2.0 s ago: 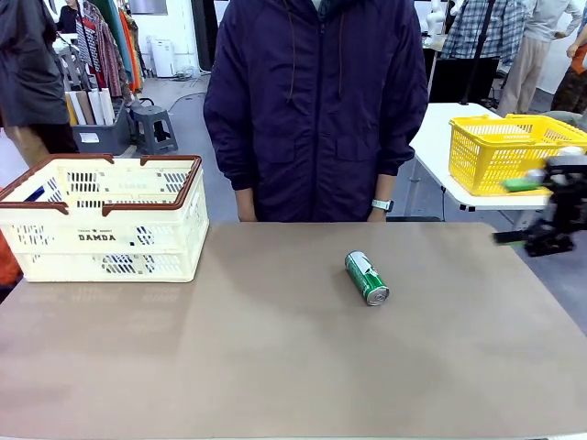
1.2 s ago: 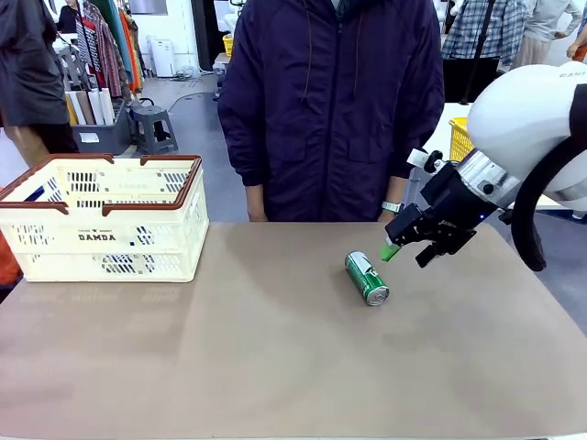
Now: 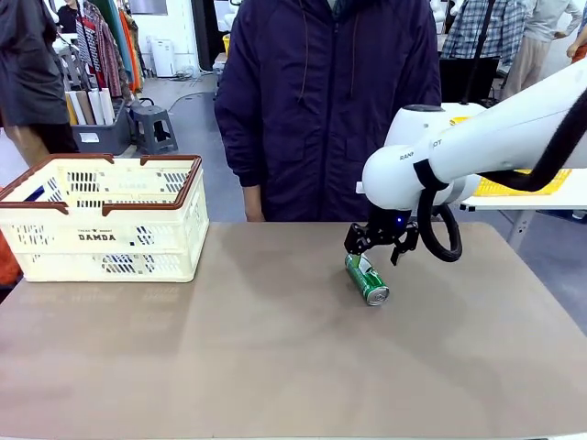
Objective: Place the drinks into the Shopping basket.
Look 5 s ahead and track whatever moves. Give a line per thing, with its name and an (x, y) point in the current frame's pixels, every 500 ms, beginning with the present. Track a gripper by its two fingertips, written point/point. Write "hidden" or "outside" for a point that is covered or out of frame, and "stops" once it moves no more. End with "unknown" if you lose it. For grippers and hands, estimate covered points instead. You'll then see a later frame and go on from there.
green soda can: (367, 278) (367, 278) (367, 278) (363, 280) (363, 280) (382, 269) (425, 302) (449, 327) (374, 339) (261, 349) (215, 355)
robot's right gripper: (411, 288)/(372, 289) (402, 294)/(364, 295) (400, 308)/(362, 310) (393, 312)/(368, 314) (391, 313)/(369, 314) (394, 297)/(369, 299) (465, 332)/(426, 326) (474, 353)/(434, 343) (433, 349)/(394, 341) (259, 378)/(224, 372) (239, 385)/(209, 383)

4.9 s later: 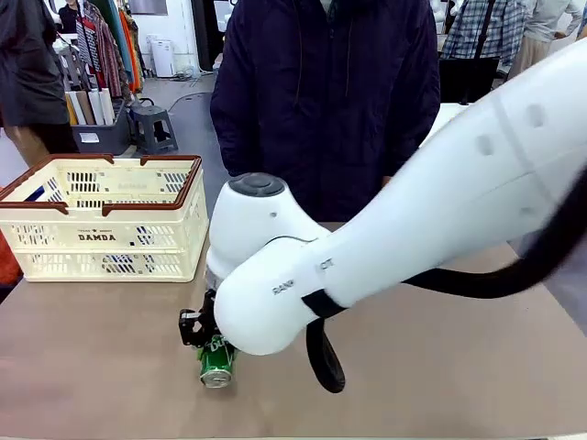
robot's left gripper: outside outside outside outside outside outside outside outside (0, 223)/(2, 280) (194, 295)/(139, 322) (231, 336)/(178, 331)
robot's right gripper: (243, 381)/(212, 378) (233, 387)/(203, 385) (242, 385)/(200, 383) (245, 381)/(196, 379) (288, 349)/(233, 346) (443, 321)/(385, 293) (544, 296)/(520, 236) (545, 291)/(528, 228) stops

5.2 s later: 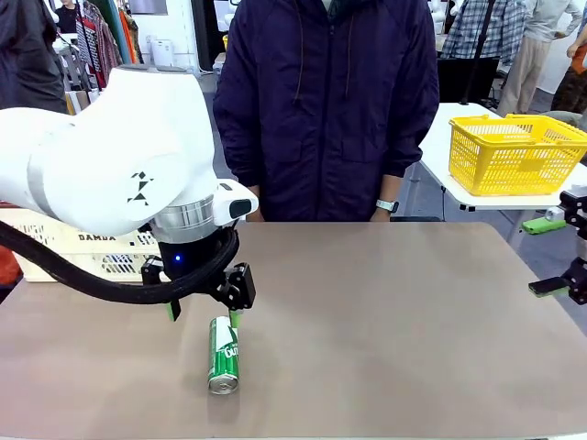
green soda can: (224, 355) (224, 355) (224, 355) (223, 355) (223, 355) (225, 353) (233, 342) (195, 322) (92, 289) (86, 265) (82, 197)
robot's left gripper: (235, 340)/(181, 335) (243, 350)/(189, 349) (247, 383)/(195, 390) (254, 385)/(207, 395) (251, 382)/(212, 389) (247, 382)/(221, 386) (270, 363)/(246, 367) (214, 343)/(184, 342) (134, 311)/(102, 308) (136, 310)/(103, 309) (108, 216)/(83, 220)

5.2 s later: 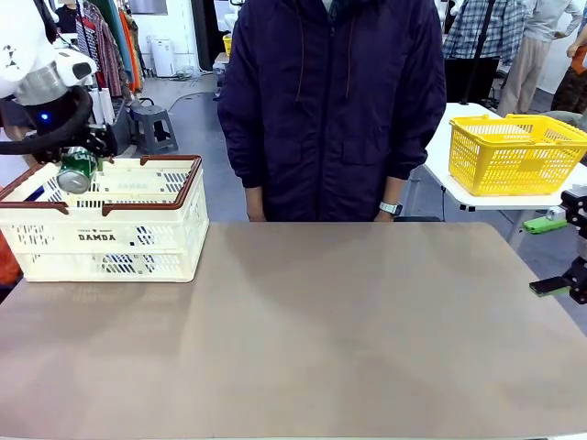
green soda can: (81, 165) (84, 169) (77, 173) (73, 191) (77, 210) (80, 228) (84, 250) (92, 252) (98, 252) stops
robot's left gripper: (115, 208)/(92, 211) (119, 211)/(96, 214) (111, 214)/(91, 216) (107, 231)/(88, 233) (111, 256)/(92, 257) (117, 254)/(89, 256) (122, 247)/(86, 251) (126, 205)/(94, 221) (64, 144)/(57, 190) outside/(12, 263) outside/(13, 265)

